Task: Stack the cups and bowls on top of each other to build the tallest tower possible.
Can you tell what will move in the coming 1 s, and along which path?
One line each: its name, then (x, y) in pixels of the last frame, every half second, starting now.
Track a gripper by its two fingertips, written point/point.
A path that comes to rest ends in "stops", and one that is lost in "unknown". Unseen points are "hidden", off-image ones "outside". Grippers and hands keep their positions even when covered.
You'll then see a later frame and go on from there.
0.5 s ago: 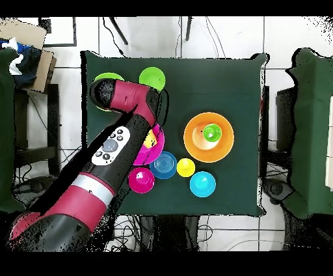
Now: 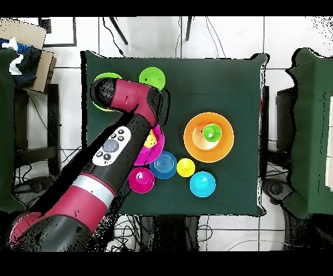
gripper: (150, 105)/(150, 107) (150, 100)/(151, 110) (153, 104)/(153, 114)

